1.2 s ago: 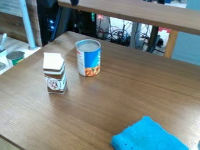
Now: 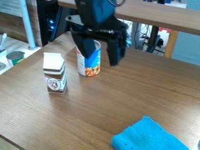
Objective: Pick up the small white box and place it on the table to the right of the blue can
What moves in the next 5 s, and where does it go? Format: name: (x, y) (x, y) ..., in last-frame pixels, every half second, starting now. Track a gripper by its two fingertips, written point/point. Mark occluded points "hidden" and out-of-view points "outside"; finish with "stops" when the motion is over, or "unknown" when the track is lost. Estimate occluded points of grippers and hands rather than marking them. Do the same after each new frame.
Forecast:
small white box: (199, 148) (199, 148) (199, 148) hidden (199, 148) (199, 148) (199, 148) hidden hidden (199, 91) (171, 54)
black robot gripper: (87, 58)/(113, 66) (107, 85)/(136, 101) (134, 110)/(164, 131) (166, 127)/(195, 149) (180, 134)/(199, 149) (186, 145)/(199, 149) (188, 149)/(199, 149) (188, 149)/(199, 149) (188, 149)/(199, 149) (192, 89)/(199, 96) (162, 52)/(174, 58)

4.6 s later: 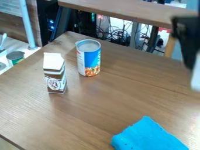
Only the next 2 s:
small white box: (199, 73) (164, 49) (140, 42) (133, 57) (131, 59)
black robot gripper: (191, 70)/(199, 78) (154, 48)/(168, 53) (130, 42)/(145, 45) (123, 58)/(137, 61) (119, 63)/(135, 67)

